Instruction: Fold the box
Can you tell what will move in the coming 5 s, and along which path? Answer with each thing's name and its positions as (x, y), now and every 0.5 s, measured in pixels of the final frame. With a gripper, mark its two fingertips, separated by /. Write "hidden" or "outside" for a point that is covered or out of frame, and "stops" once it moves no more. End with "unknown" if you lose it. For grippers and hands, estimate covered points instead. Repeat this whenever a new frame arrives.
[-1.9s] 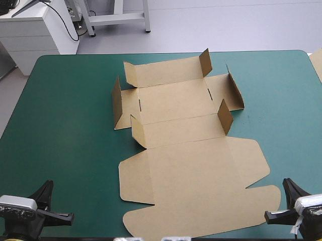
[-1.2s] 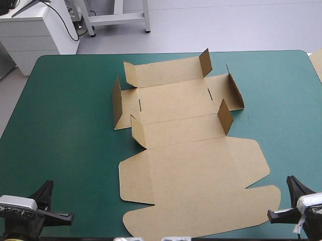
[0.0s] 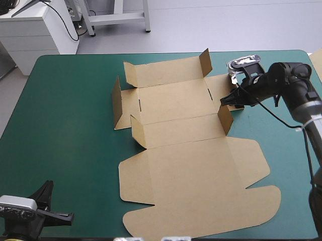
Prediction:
brown cardboard box: (189, 148) (189, 148) (190, 148) (194, 156) (186, 149) (183, 153) (179, 157) stops
left gripper: (48, 181)/(52, 182) (48, 181)/(52, 182) (48, 181)/(52, 182) (48, 181)/(52, 182) (48, 181)/(52, 182) (48, 181)/(52, 182) (48, 181)/(52, 182) (50, 177)/(55, 178) (54, 152)/(58, 153) (78, 143)/(80, 146) (85, 145)/(82, 150)
right gripper: (231, 98)/(257, 95) (222, 114)/(241, 112) (224, 113)/(229, 112) (210, 105)/(212, 102) (188, 101)/(188, 98) (183, 103)/(186, 96) (179, 105)/(185, 95) (204, 90)/(214, 85) (228, 97)/(239, 93) (261, 119)/(274, 116) (276, 133)/(289, 131)

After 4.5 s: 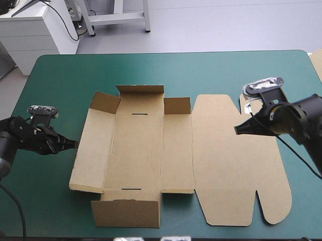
brown cardboard box: (179, 157) (179, 157) (179, 157) (179, 157) (178, 155) (178, 152) (168, 148) (170, 163) (173, 154) (176, 151) (177, 156)
left gripper: (78, 143)/(80, 146) (85, 145)/(82, 150) (92, 147)/(84, 155) (99, 149)/(86, 160) (98, 145)/(88, 153) (97, 142)/(90, 146) (96, 122)/(92, 122) (119, 114)/(116, 112) (139, 101)/(137, 98) (151, 93)/(150, 90) (156, 98)/(156, 94)
right gripper: (262, 119)/(274, 116) (276, 133)/(289, 131) (290, 147)/(304, 145) (305, 162)/(319, 160) (304, 161)/(319, 160) (304, 161)/(318, 160) (304, 161)/(318, 160) (298, 163)/(312, 162) (295, 164)/(309, 163) (296, 161)/(311, 160) (304, 139)/(318, 139)

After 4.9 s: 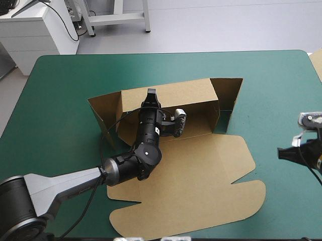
right gripper: (307, 141)/(321, 141) (281, 121)/(294, 120) (254, 100)/(267, 99) (228, 79)/(240, 78) (235, 85)/(245, 85) (234, 97)/(243, 97) (225, 110)/(230, 113) (217, 116)/(222, 120) (207, 118)/(216, 122) (197, 117)/(211, 120) (196, 111)/(207, 112)

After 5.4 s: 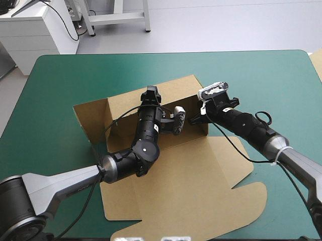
brown cardboard box: (174, 161) (177, 158) (180, 156) (183, 156) (186, 156) (187, 152) (184, 152) (186, 156) (191, 158) (195, 160) (193, 159)
left gripper: (154, 102)/(153, 89) (145, 101)/(141, 85) (136, 100)/(129, 80) (105, 97)/(101, 85) (69, 94)/(68, 93) (55, 99)/(55, 103) (57, 102)/(57, 106) stops
right gripper: (197, 108)/(204, 107) (201, 103)/(207, 103) (206, 98)/(211, 98) (209, 97)/(215, 97) (213, 97)/(218, 97) (220, 90)/(225, 91) (226, 91)/(232, 92) (226, 97)/(232, 97) (222, 99)/(227, 99) (218, 102)/(223, 101) (216, 104)/(230, 101)

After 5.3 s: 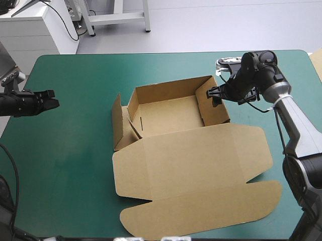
brown cardboard box: (191, 158) (191, 158) (197, 160) (204, 145) (201, 123) (198, 123) (195, 123) (197, 123) (202, 120) (202, 120) (198, 117)
left gripper: (58, 101)/(59, 105) (59, 103)/(59, 107) (59, 104)/(59, 108) (59, 103)/(59, 107) (68, 99)/(68, 103) (90, 92)/(90, 96) (113, 85)/(113, 89) (125, 81)/(125, 85) (127, 74)/(127, 79) (129, 72)/(129, 76) (134, 77)/(129, 80)
right gripper: (214, 105)/(235, 101) (213, 109)/(226, 107) (216, 109)/(221, 107) (228, 94)/(233, 92) (241, 73)/(247, 72) (238, 72)/(244, 71) (235, 72)/(241, 71) (233, 71)/(240, 70) (235, 70)/(242, 69) (237, 70)/(243, 69) (231, 66)/(237, 65)

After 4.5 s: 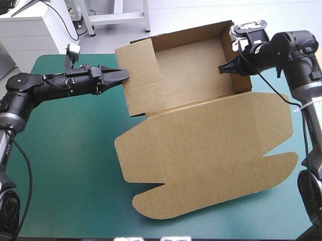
brown cardboard box: (202, 120) (198, 117) (194, 114) (190, 115) (187, 117) (184, 119) (182, 135) (180, 150) (177, 151) stops
left gripper: (129, 72)/(129, 76) (134, 77)/(129, 80) (139, 81)/(130, 84) (135, 80)/(127, 82) (131, 78)/(124, 80) (127, 77)/(121, 78) (133, 90)/(128, 90) (138, 102)/(134, 102) (144, 107)/(130, 104) (141, 84)/(126, 82) (125, 74)/(114, 74)
right gripper: (237, 70)/(243, 69) (231, 65)/(237, 64) (225, 61)/(231, 60) (222, 64)/(228, 63) (219, 67)/(226, 66) (217, 70)/(223, 69) (217, 88)/(222, 87) (216, 106)/(221, 106) (208, 110)/(222, 107) (205, 95)/(230, 92) (207, 85)/(237, 82)

